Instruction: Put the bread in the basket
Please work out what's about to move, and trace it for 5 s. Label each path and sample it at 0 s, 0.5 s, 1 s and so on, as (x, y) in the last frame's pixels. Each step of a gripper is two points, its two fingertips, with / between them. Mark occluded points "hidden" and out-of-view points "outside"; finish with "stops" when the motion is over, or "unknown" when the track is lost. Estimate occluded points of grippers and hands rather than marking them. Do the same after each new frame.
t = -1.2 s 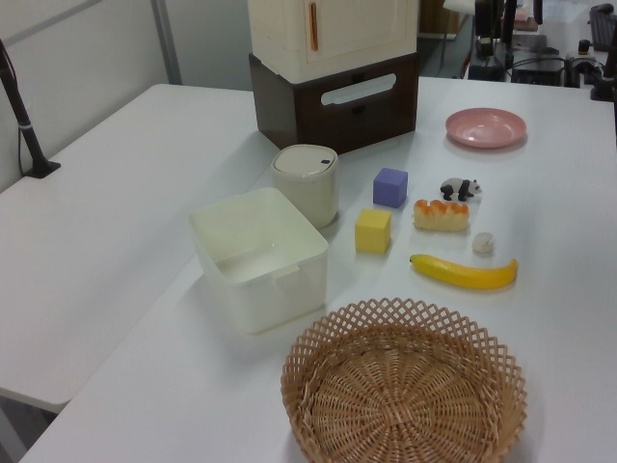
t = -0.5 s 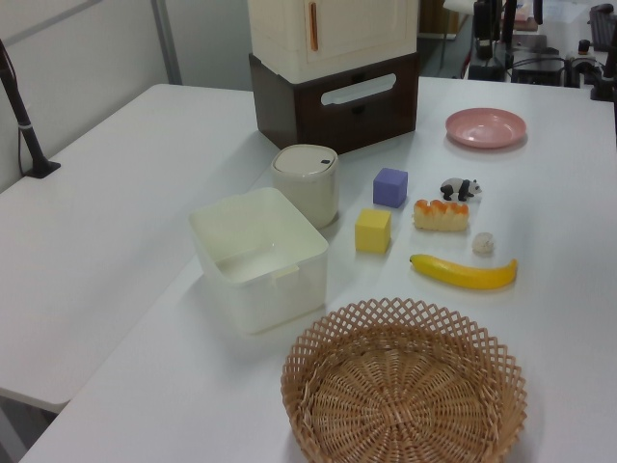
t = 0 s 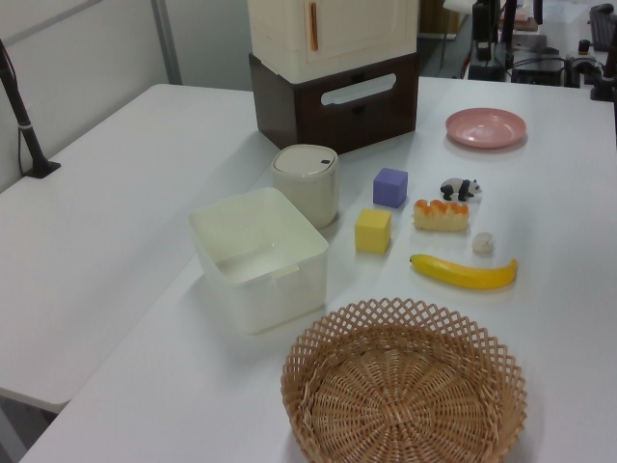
bread roll with orange topping: (442, 215) (442, 215) (442, 215) (442, 215) (442, 215) (442, 215) (442, 215) (442, 216) (438, 208) (432, 199) (428, 236)
black robot gripper: (484, 60)/(483, 44) (482, 65)/(481, 50) (469, 97)/(467, 78) (451, 129)/(449, 109) (447, 171)/(444, 150) (435, 205)/(432, 182) (430, 223)/(427, 200) (431, 227)/(428, 209) (428, 218)/(426, 203) (421, 209)/(419, 195) (414, 250)/(414, 233)

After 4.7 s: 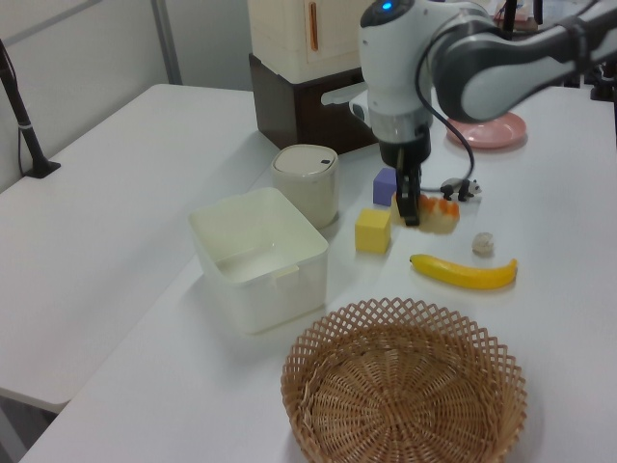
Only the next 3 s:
bread roll with orange topping: (425, 212) (431, 258) (432, 347) (407, 399) (401, 409) stops
black robot gripper: (412, 225)/(411, 209) (417, 273)/(417, 254) (425, 323)/(422, 282) (422, 322)/(418, 278) (384, 227)/(386, 197) (404, 120)/(411, 102) (444, 82)/(451, 66)

